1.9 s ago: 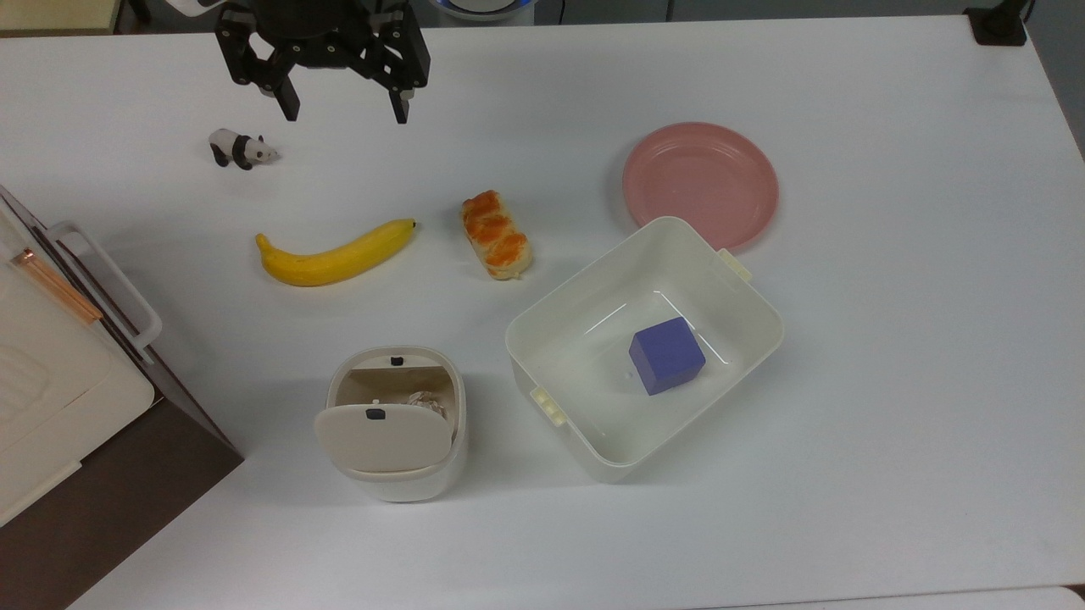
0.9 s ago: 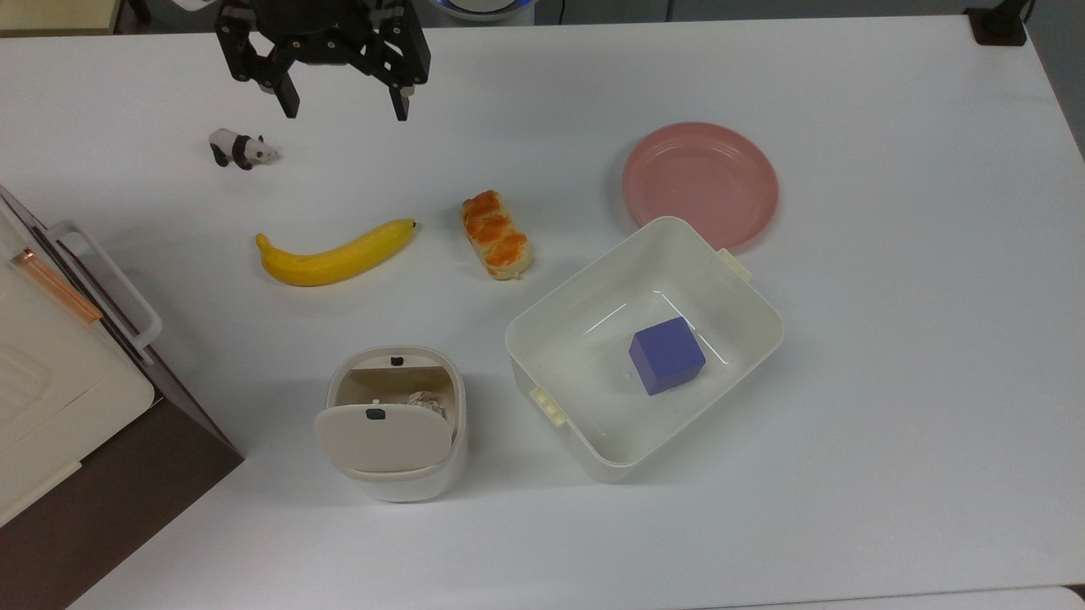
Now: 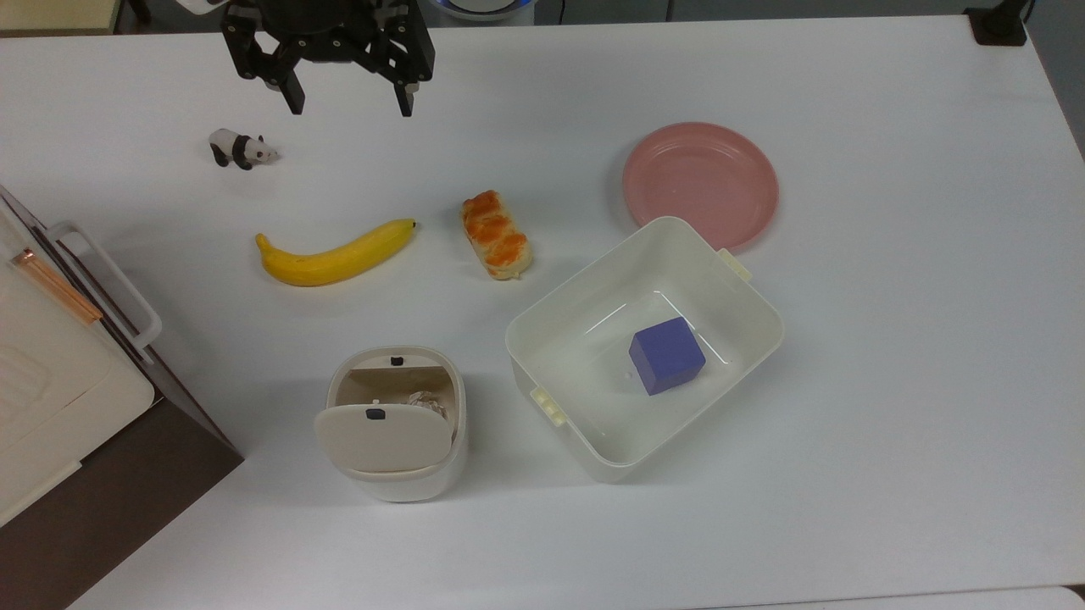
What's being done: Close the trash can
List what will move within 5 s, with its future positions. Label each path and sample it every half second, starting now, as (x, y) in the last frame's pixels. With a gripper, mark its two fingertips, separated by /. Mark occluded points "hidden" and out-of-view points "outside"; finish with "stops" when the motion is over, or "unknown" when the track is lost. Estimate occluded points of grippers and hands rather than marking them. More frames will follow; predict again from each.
gripper: (306, 109)/(405, 111) (307, 109)/(406, 111) (317, 110)/(417, 111) (344, 120)/(398, 121) (388, 236)/(389, 236) (367, 318)/(368, 319) (365, 335)/(366, 336) (371, 410)/(371, 411) (345, 419)/(345, 419) (340, 429)/(340, 429) (339, 438)/(340, 439)

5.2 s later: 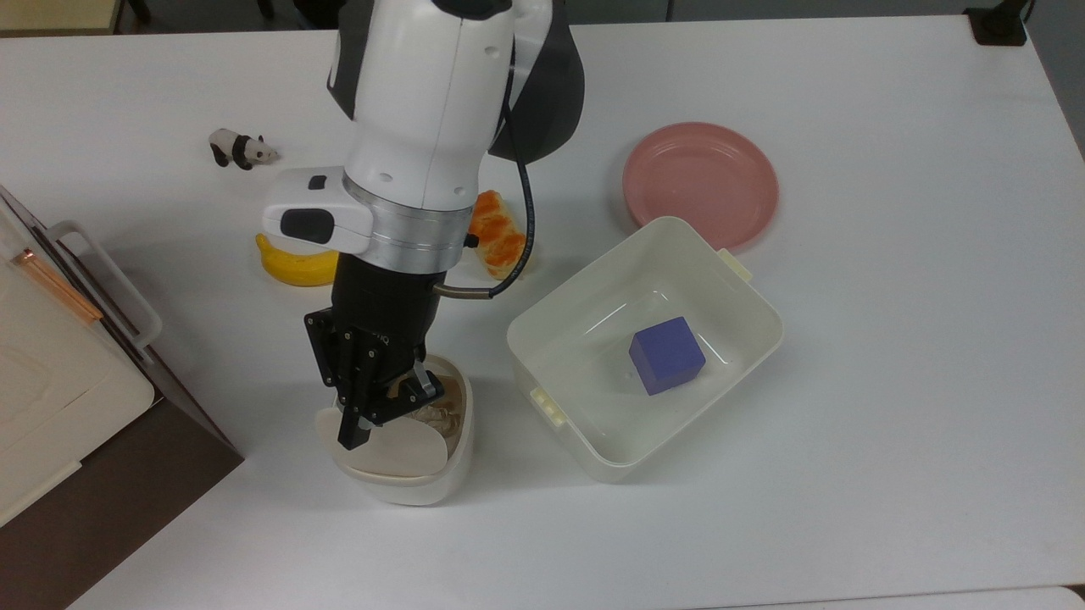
gripper: (351, 442)/(352, 442) (379, 435)/(380, 436) (385, 401)/(386, 402) (390, 383)/(391, 384) (396, 380)/(397, 381) (415, 375)/(416, 375) (417, 370)/(418, 371) (414, 369)/(414, 370) (384, 357)/(385, 357) (389, 273)/(390, 274) (370, 141)/(376, 141)

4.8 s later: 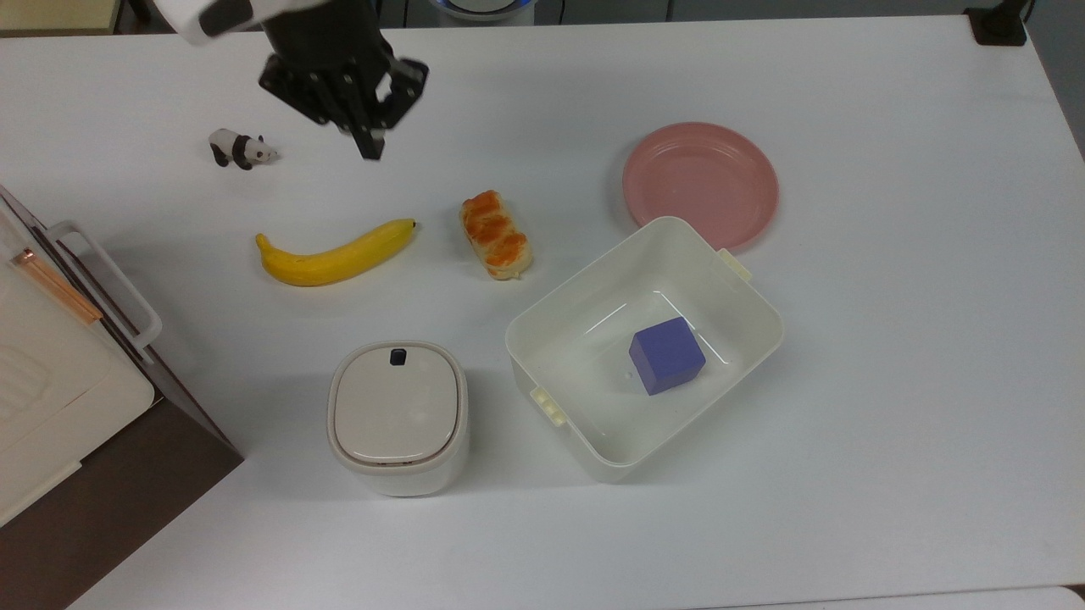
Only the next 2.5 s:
gripper: (376, 156)/(377, 156) (352, 138)/(398, 138) (309, 105)/(411, 106) (298, 83)/(402, 85) (305, 80)/(408, 81) (308, 82)/(411, 84)

